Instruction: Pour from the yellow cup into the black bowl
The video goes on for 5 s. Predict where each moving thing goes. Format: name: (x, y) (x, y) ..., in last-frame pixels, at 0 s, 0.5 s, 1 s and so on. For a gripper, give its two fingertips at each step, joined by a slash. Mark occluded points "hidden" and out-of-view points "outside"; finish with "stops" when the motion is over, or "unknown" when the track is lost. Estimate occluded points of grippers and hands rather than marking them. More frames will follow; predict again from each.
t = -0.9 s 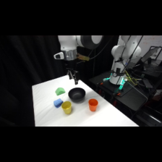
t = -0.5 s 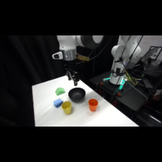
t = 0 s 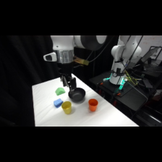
yellow cup: (67, 108) (67, 108) (67, 108) (67, 108) (65, 108) (62, 105) (63, 93) (67, 86) (75, 86) (82, 86) (83, 89)
gripper: (65, 86)/(71, 93) (64, 96)/(70, 104) (67, 101)/(72, 110) (68, 106)/(73, 115) (66, 110)/(67, 113) (62, 108)/(62, 109) (60, 93)/(60, 94) (69, 88)/(70, 88) (78, 86)/(78, 86) (85, 84)/(85, 84) (84, 87)/(84, 87)

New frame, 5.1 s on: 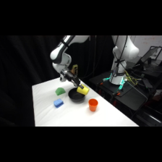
yellow cup: (83, 90) (78, 91) (70, 82) (67, 86) (66, 91) (65, 97) (70, 106) (71, 111) (70, 113) (70, 114) (71, 114)
gripper: (83, 88)/(83, 88) (78, 89)/(78, 89) (70, 82)/(70, 82) (67, 77)/(68, 77) (64, 86)/(65, 87) (66, 99)/(67, 99) (73, 110)/(73, 111) (73, 114)/(73, 114) (71, 116)/(72, 116) (71, 115)/(72, 117) (69, 109)/(74, 119)

